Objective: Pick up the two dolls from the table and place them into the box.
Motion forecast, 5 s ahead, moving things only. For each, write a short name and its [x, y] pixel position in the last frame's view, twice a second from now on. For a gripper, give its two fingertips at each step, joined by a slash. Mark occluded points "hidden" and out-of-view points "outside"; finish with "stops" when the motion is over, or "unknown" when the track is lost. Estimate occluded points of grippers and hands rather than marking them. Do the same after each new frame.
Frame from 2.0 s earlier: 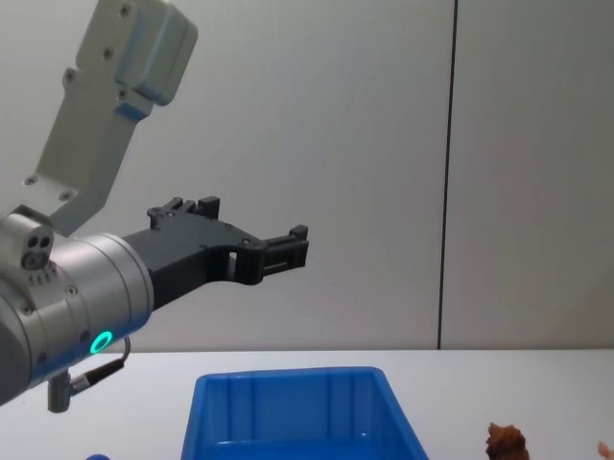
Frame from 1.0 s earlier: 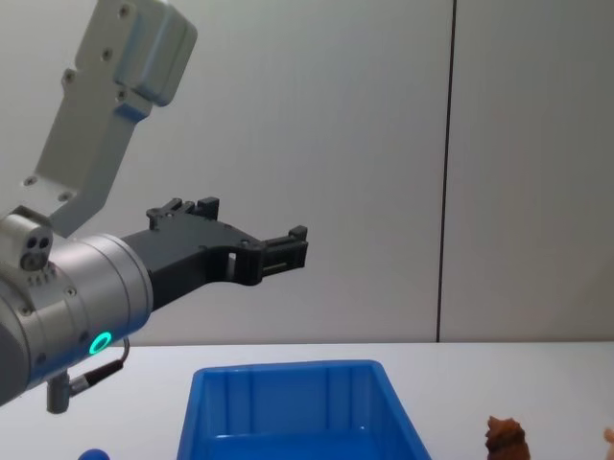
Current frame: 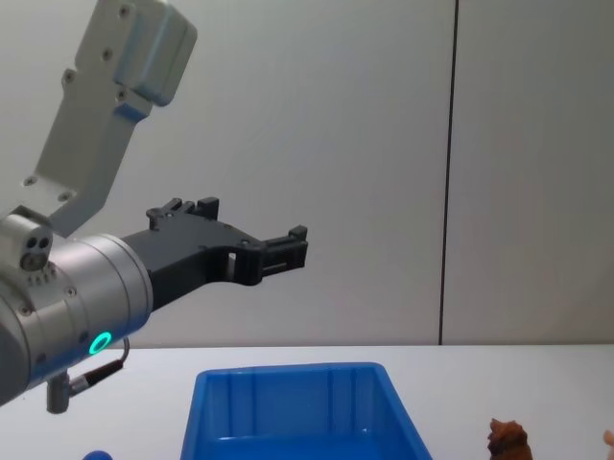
pink toy pig: [612, 452] [612, 452] [605, 453] [609, 425] [607, 354] [550, 278] [451, 273] [349, 394] hidden hidden hidden
robot's right gripper: outside outside outside outside [599, 397]/outside [528, 312]/[561, 306] [423, 305]/[455, 298] [360, 380]/[395, 369] [317, 429]/[391, 403] [349, 354]/[430, 331] [448, 299]/[530, 290]

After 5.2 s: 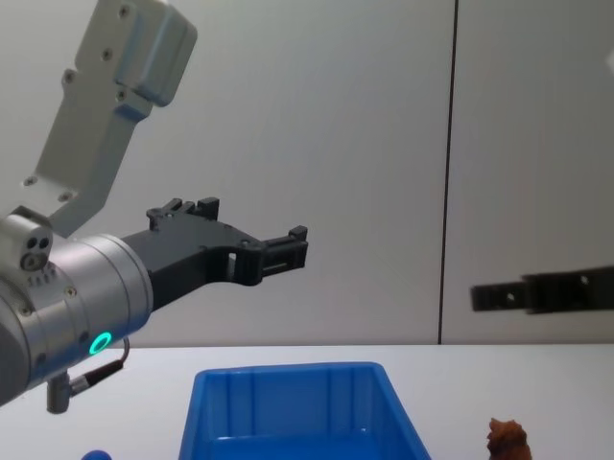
brown toy lion: [509, 450] [509, 450] [509, 450] [509, 450] [509, 450] [498, 452] [487, 452] [481, 439] [478, 378] [475, 318] [424, 300]
robot's right gripper: [479, 311]/[562, 305] [517, 384]/[602, 379] [520, 450]/[605, 442] outside outside outside outside outside [503, 423]/[533, 417] [475, 332]/[505, 326] [405, 313]/[433, 306]

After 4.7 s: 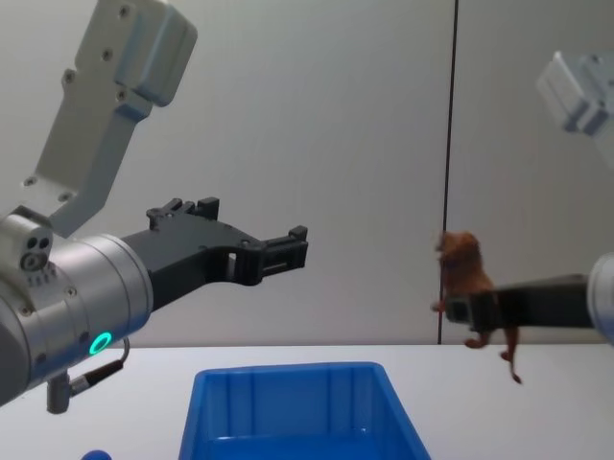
brown toy lion: [474, 293] [391, 305] [335, 407] [315, 457] stops
robot's left gripper: [215, 209]/[297, 238] [215, 209]/[297, 238] [215, 209]/[297, 238] [215, 209]/[297, 238] [215, 209]/[297, 238] [213, 213]/[294, 243] [151, 253]/[232, 277] [50, 340]/[135, 359] [19, 411]/[102, 428] [28, 437]/[104, 453] [47, 454]/outside
robot's right gripper: [451, 317]/[480, 311] [369, 325]/[397, 319] [287, 364]/[337, 354] [264, 371]/[343, 356] [358, 334]/[433, 322] [475, 308]/[553, 303] [595, 294]/outside outside outside outside outside

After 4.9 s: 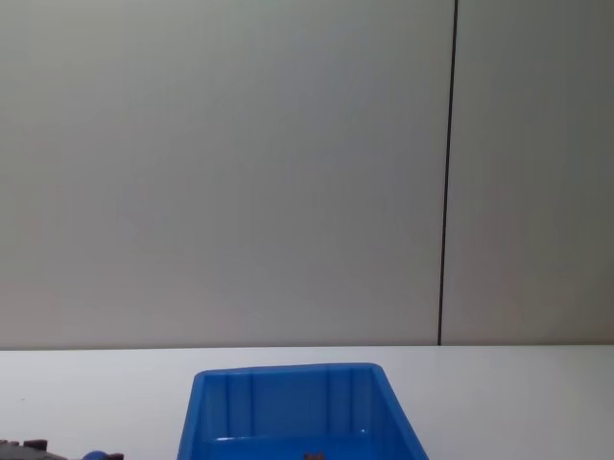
blue toy duck: [96, 457] [95, 457] [93, 457] [87, 456] [86, 452] [83, 405] [82, 334] [134, 314] [224, 340] [282, 411] [263, 447]
robot's left gripper: [42, 452]/outside outside outside outside outside [65, 419]/[106, 428] [70, 348]/[104, 353] [130, 331]/[155, 336] [223, 355]/[240, 361] [283, 371]/[321, 388] [252, 334]/[308, 354]

